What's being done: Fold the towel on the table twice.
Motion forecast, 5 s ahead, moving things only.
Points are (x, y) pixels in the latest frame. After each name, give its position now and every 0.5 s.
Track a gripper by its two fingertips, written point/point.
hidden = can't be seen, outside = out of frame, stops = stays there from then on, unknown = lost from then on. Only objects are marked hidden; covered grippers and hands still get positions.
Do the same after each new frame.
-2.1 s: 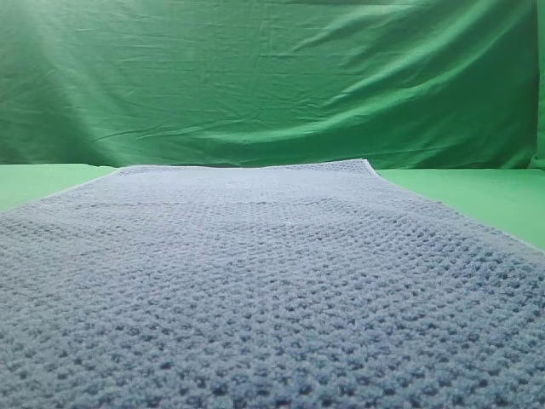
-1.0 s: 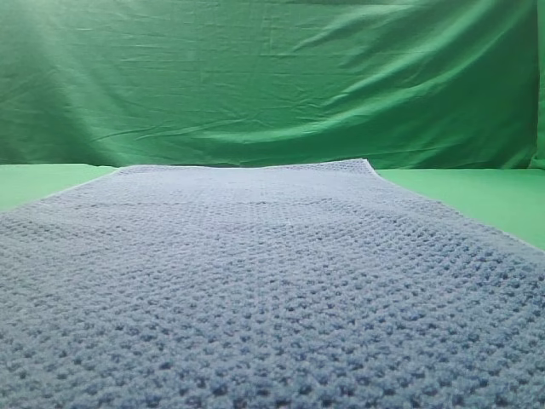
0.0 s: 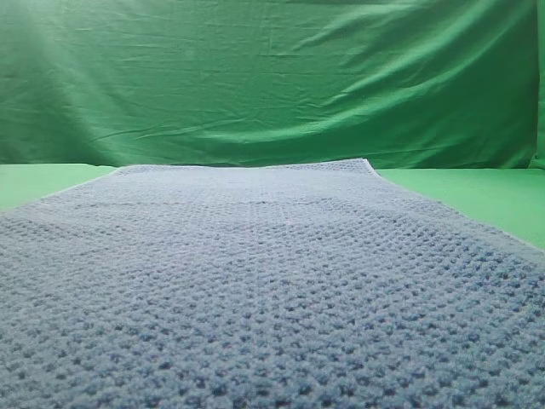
left gripper: outside outside outside outside outside outside outside (1, 158)/(83, 154) (4, 179)/(81, 175) (7, 199)/(79, 197) (24, 204)/(73, 203)
right gripper: outside outside outside outside outside outside outside (376, 188)/(466, 188) (376, 195)/(457, 194) (375, 202)/(447, 201) (378, 204)/(427, 202)

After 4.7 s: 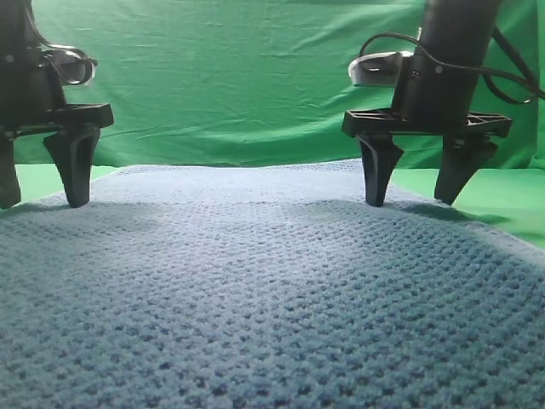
blue knitted towel: (264, 283) (264, 283) (261, 260) (250, 163) (243, 103) (241, 92) (245, 92) (258, 100) (267, 109) (272, 136) (271, 181)
left gripper: (9, 206)/(78, 205) (32, 202)/(71, 201) (50, 199)/(65, 198) outside outside outside outside outside outside outside outside
right gripper: (375, 204)/(444, 203) (381, 204)/(417, 201) (385, 203)/(397, 200) outside outside outside outside outside outside outside (448, 123)/(459, 120)

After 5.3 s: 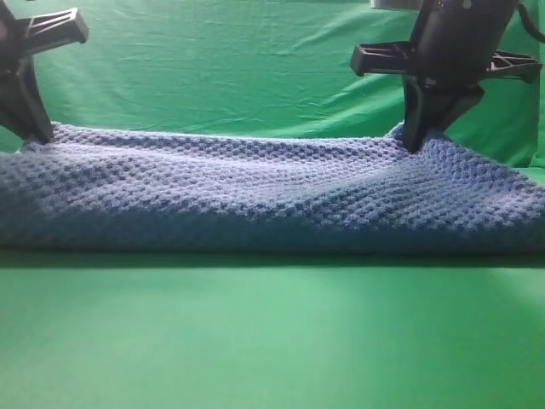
blue knitted towel: (268, 194) (264, 204) stops
left gripper: (35, 143)/(46, 141) (42, 159)/(65, 156) (39, 34)/(81, 18) outside outside outside outside outside outside outside outside
right gripper: (411, 151)/(421, 147) (397, 163)/(424, 159) (440, 37)/(493, 37) outside outside outside outside outside outside outside outside

